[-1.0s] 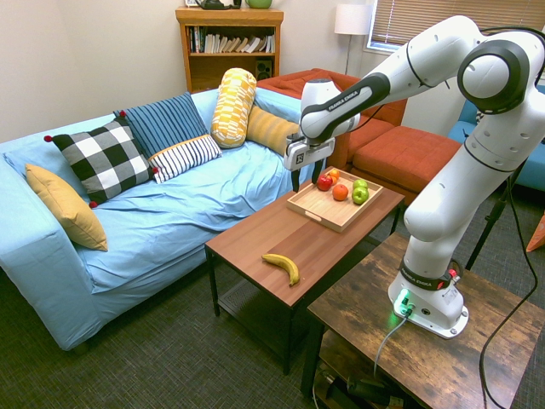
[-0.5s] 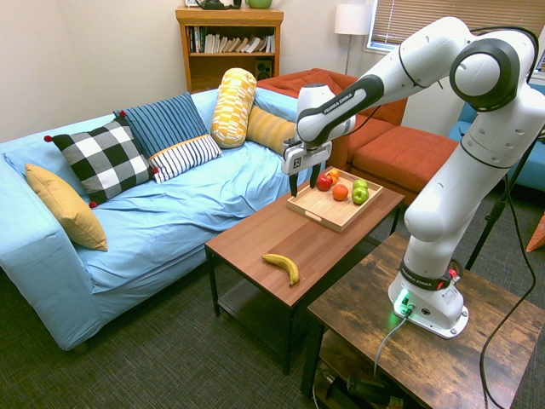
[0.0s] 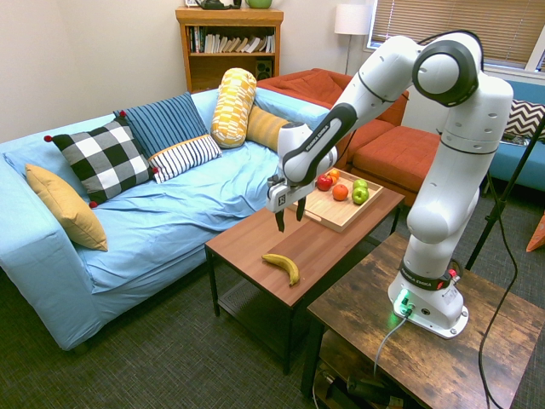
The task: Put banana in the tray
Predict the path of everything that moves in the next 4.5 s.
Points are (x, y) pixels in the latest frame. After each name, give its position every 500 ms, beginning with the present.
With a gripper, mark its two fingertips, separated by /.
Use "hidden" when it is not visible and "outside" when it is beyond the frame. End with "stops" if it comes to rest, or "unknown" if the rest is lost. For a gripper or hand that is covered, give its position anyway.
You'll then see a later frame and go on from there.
yellow banana: (284, 266) (284, 266) (284, 266) (284, 266) (285, 265) (284, 261) (294, 210) (316, 183) (328, 189) (331, 201)
robot gripper: (282, 232)/(299, 221) (282, 261)/(298, 248) (280, 270)/(296, 257) (279, 273)/(295, 260) (283, 269)/(291, 261) (282, 264)/(288, 258) (292, 213)/(298, 208) (314, 187)/(320, 182) (327, 194)/(333, 189) (330, 204)/(336, 199)

